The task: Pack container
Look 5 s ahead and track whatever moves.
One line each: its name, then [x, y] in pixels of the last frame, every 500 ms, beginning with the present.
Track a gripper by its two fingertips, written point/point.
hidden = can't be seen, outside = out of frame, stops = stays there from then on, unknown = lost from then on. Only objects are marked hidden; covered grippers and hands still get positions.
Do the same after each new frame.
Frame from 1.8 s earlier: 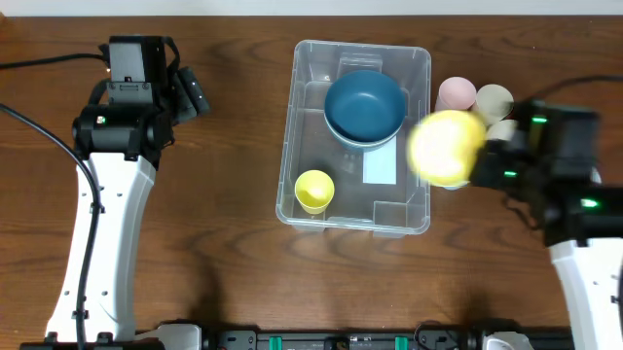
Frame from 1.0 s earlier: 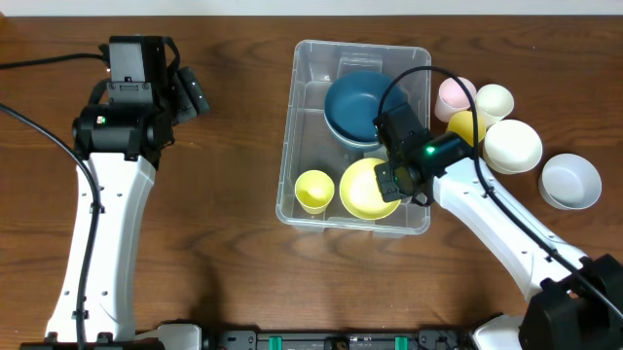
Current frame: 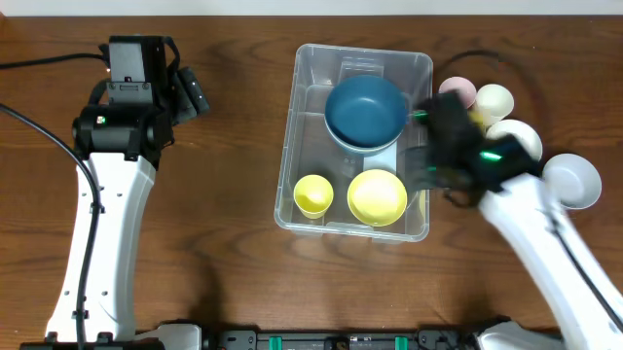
grey bowl: [569, 182] [569, 182] [569, 182] [569, 182] [567, 183] [571, 174] [554, 146] [474, 169] [394, 191] [378, 195] [378, 195]
robot's right gripper: [420, 164]/[445, 162] [586, 169]/[615, 198] [599, 194]/[613, 224] [585, 194]/[596, 220] [578, 208]/[581, 215] [573, 214]/[573, 214] [555, 151]/[555, 151] [426, 156]/[426, 156] [403, 175]/[411, 174] [422, 161]/[451, 162] [564, 154]/[584, 173]

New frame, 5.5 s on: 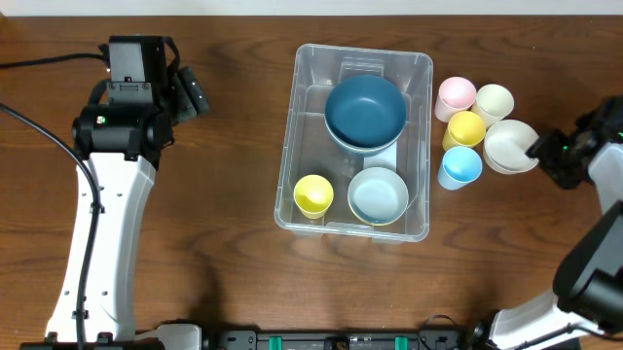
white bowl: [512, 147] [505, 157] [474, 154] [422, 160] [378, 182] [379, 193] stops
light blue cup: [459, 168] [459, 168] hidden hidden hidden hidden [459, 168] [460, 167] [463, 169] [473, 158] [389, 164]
yellow cup: [464, 131] [440, 131] [435, 131] [435, 131] hidden hidden [435, 131] stops
robot's right gripper: [527, 150]/[547, 168] [521, 171]/[521, 171] [544, 153]/[544, 153] [439, 160]/[439, 160] [398, 176]/[409, 175] [438, 150]/[469, 152] [489, 139]/[519, 152] [470, 155]/[495, 162] [478, 166]/[478, 166] [495, 161]/[495, 161] [417, 149]/[417, 149]

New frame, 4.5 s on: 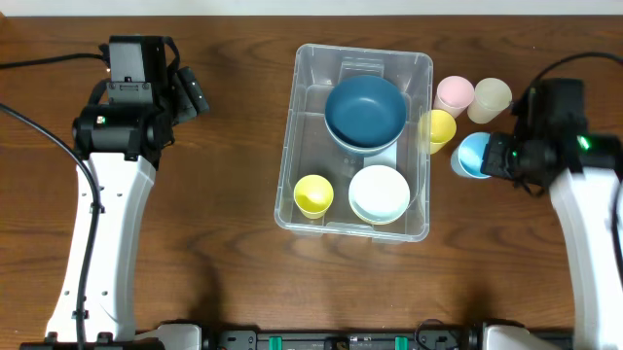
light blue cup: [474, 156] [383, 164] [321, 181] [317, 191] stops
yellow cup: [435, 131] [435, 131] [435, 131] [435, 131] hidden [435, 131] [435, 131] [437, 133] [441, 135] [452, 136] [458, 136]
robot's right gripper: [495, 158]/[495, 158] [409, 149]/[409, 149] [335, 172]/[335, 172] [329, 179]/[347, 171] [368, 150]/[392, 146] [453, 122]/[476, 129] [445, 131]/[465, 139] [443, 133]/[457, 139] [457, 139]/[460, 141] [461, 142]/[461, 142] [499, 134]/[499, 134]

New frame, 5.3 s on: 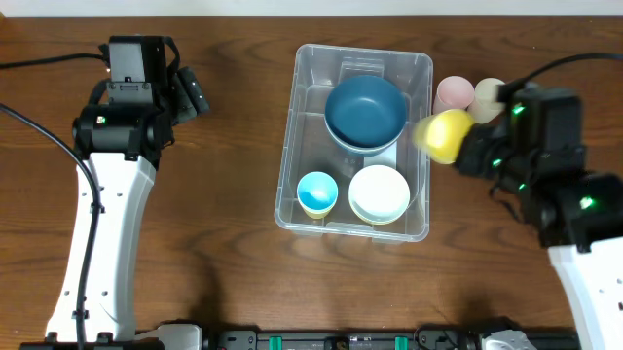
yellow cup: [444, 136] [341, 170] [316, 190] stops
cream cup: [490, 100] [490, 100] [490, 100] [490, 100] [490, 100] [490, 100] [490, 100] [489, 101] [486, 101] [513, 87] [473, 91]
robot's right gripper: [460, 138]/[460, 138] [355, 165]/[355, 165] [329, 181]/[349, 174] [426, 114]/[450, 118] [527, 87]/[550, 103] [507, 99]/[527, 113] [503, 103]/[519, 114] [507, 103]/[515, 109] [505, 104]/[506, 104] [529, 105]/[529, 105] [485, 91]/[485, 91]

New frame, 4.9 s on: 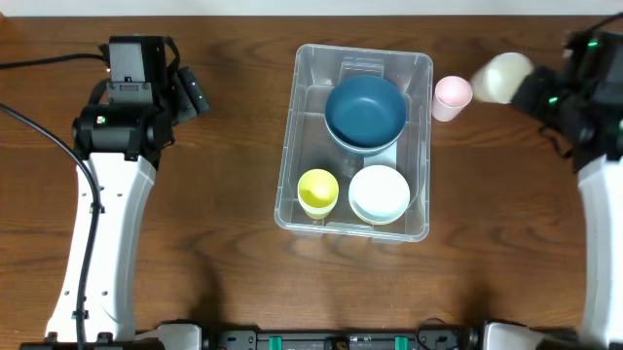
cream cup: [502, 79] [355, 138] [340, 152] [339, 156] [337, 161] stops
pink cup: [452, 98] [452, 98] [452, 98] [452, 98] [452, 98] [451, 98] [451, 98] [447, 99] [463, 101] [421, 103] [343, 148]
robot's right gripper: [518, 86]/[518, 86] [374, 132]/[374, 132] [359, 142]/[359, 142] [350, 144]/[360, 141] [366, 131]/[382, 128] [491, 79]/[510, 88] [464, 89]/[488, 99] [460, 98]/[460, 98] [485, 104]/[485, 104] [436, 103]/[436, 103] [362, 139]/[362, 139]

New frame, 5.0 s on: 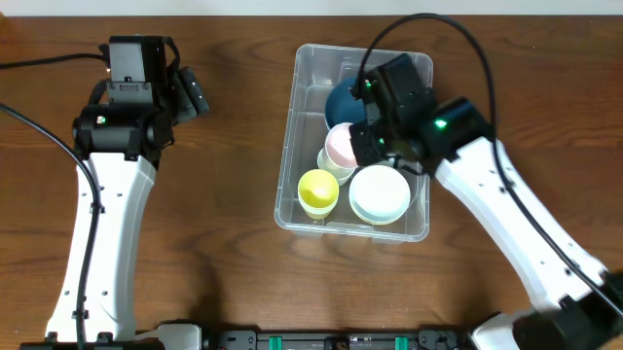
pink cup: [343, 148] [339, 152] [337, 159] stops
robot's right gripper: [362, 139]/[362, 139] [352, 144]/[365, 141] [364, 133]/[390, 127] [396, 148]/[455, 130] [424, 191]/[485, 169] [446, 154]/[519, 121] [459, 201]/[529, 182] [437, 196]/[497, 179] [435, 200]/[491, 184] [440, 201]/[494, 188] [440, 201]/[495, 188]

